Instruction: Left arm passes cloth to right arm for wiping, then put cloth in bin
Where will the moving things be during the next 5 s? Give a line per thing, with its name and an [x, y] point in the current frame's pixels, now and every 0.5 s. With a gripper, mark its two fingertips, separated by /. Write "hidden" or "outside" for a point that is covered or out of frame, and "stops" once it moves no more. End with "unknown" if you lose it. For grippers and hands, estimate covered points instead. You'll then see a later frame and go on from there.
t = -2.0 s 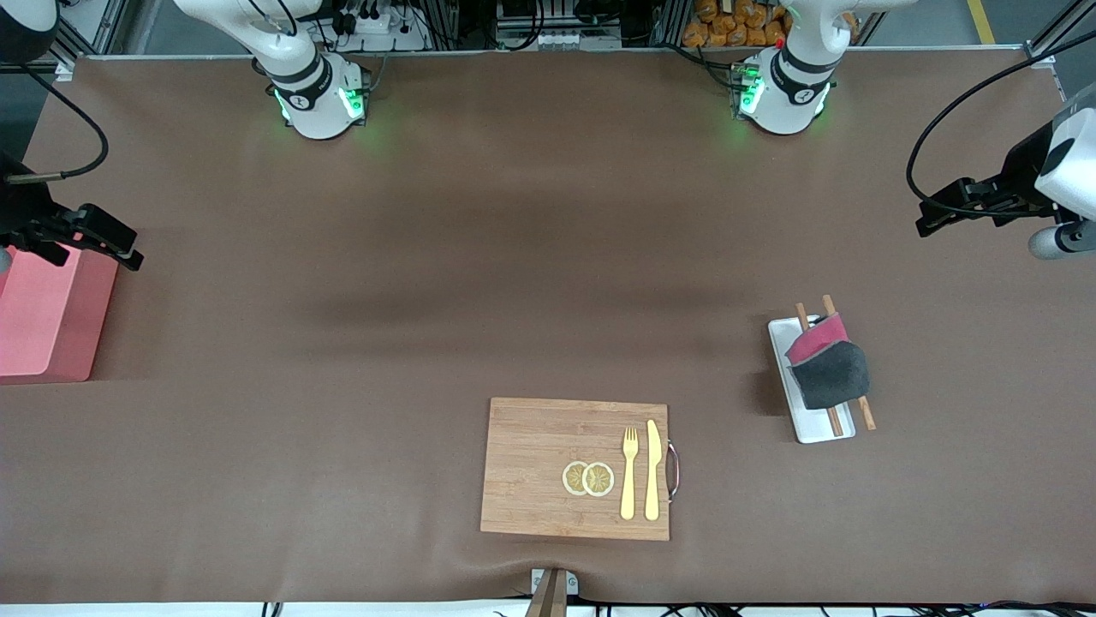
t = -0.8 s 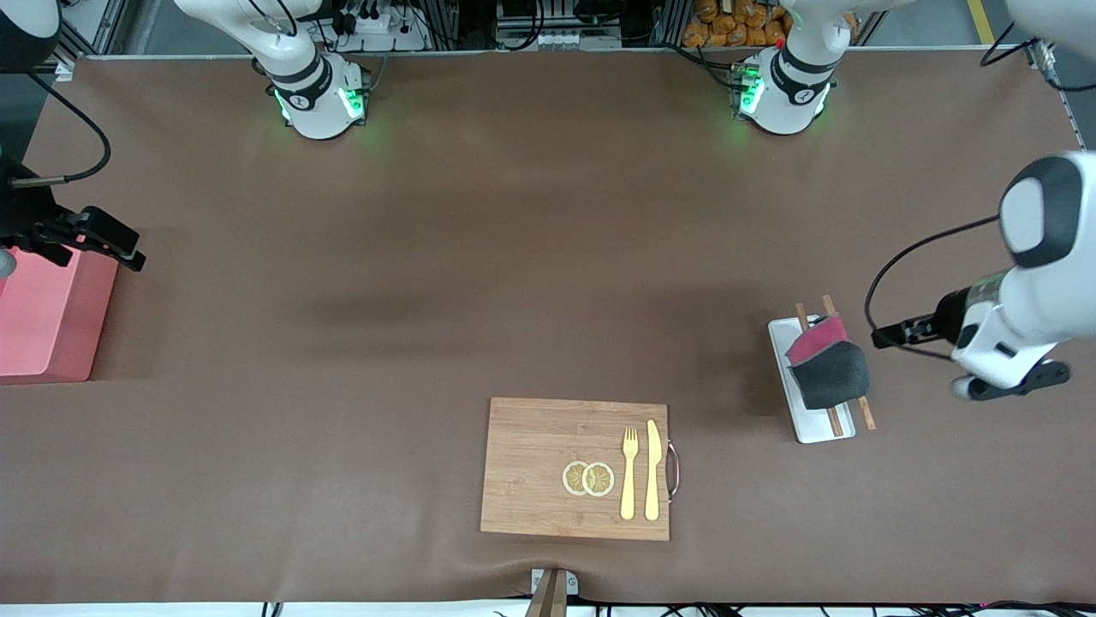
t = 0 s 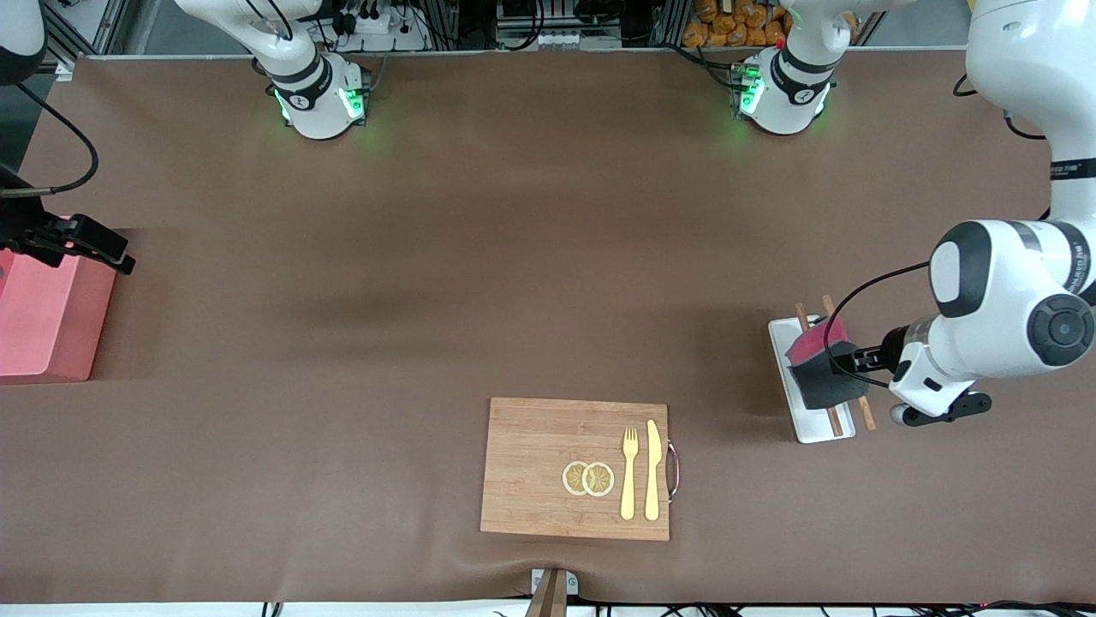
grey and pink cloth: [829, 363] [829, 363] [829, 363] [829, 363] [818, 360] [788, 352] [697, 334] [612, 299] [563, 271] [530, 248] [508, 238]
robot's left gripper: [835, 366]/[884, 355] [837, 361]/[862, 356] [839, 361]/[853, 358] [846, 359]/[846, 359] [848, 363]/[849, 363] [818, 339]/[819, 338] [717, 298]/[718, 297] [623, 255]/[624, 255] [561, 214]/[562, 214] [510, 204]/[511, 204] [494, 191]/[495, 191]
robot's right gripper: [62, 261]/[129, 268] [62, 262]/[128, 268] [62, 262]/[128, 268] [65, 263]/[130, 270] [90, 245]/[147, 267] [152, 221]/[199, 257] [216, 210]/[253, 254] [312, 204]/[337, 257] [374, 227]/[395, 281] [445, 236]/[463, 289] [478, 222]/[497, 275]

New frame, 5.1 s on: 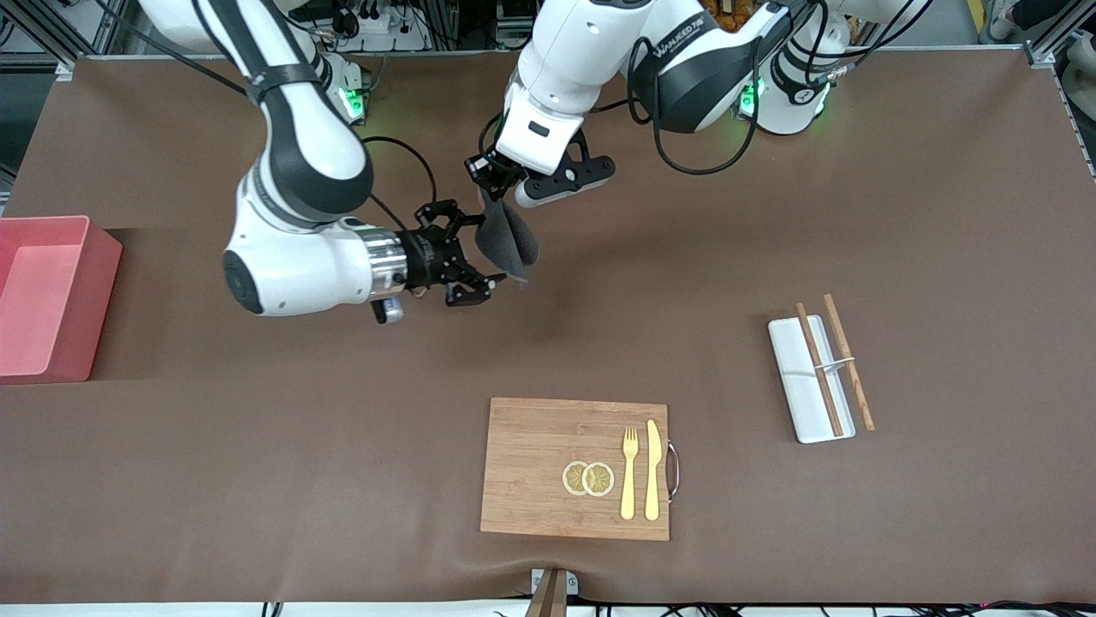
grey and pink cloth: [507, 238] [510, 243] [496, 244] [469, 249] [445, 271] [411, 295] [318, 310] [224, 325] [172, 339] [228, 341] [331, 331]
robot's left gripper: [492, 193]/[494, 193] [479, 206]/[480, 206] [476, 206]/[477, 205] [481, 222]/[502, 213] [598, 249]/[648, 222] [709, 271]/[766, 248] [773, 276]/[833, 258] [840, 265]/[903, 248] [918, 242]/[985, 226] [936, 232]/[1002, 219] [932, 226]/[1000, 212]
robot's right gripper: [482, 221]/[502, 274] [507, 219]/[527, 258] [505, 242]/[507, 245] [475, 258]/[476, 261] [438, 277]/[440, 280] [419, 309]/[420, 312] [357, 323]/[359, 325] [213, 332]/[216, 333] [115, 339]/[118, 340] [220, 349]/[223, 350] [328, 340]/[330, 342]

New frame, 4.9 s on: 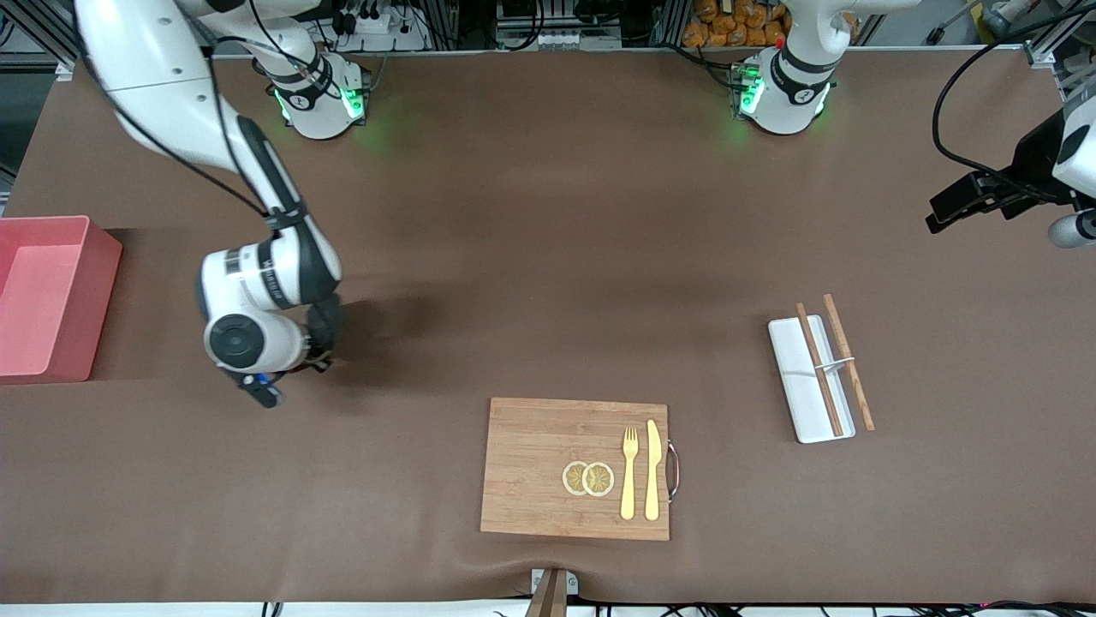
grey and pink cloth: [318, 333] [389, 326] [199, 319] [96, 309] [4, 299] [23, 313] stops
robot's right gripper: [307, 344]/[309, 346] [373, 335]/[375, 338] [192, 332]/[195, 334] outside outside outside outside outside [43, 319]/[112, 318] [120, 289]/[189, 289] [62, 245]/[132, 249]

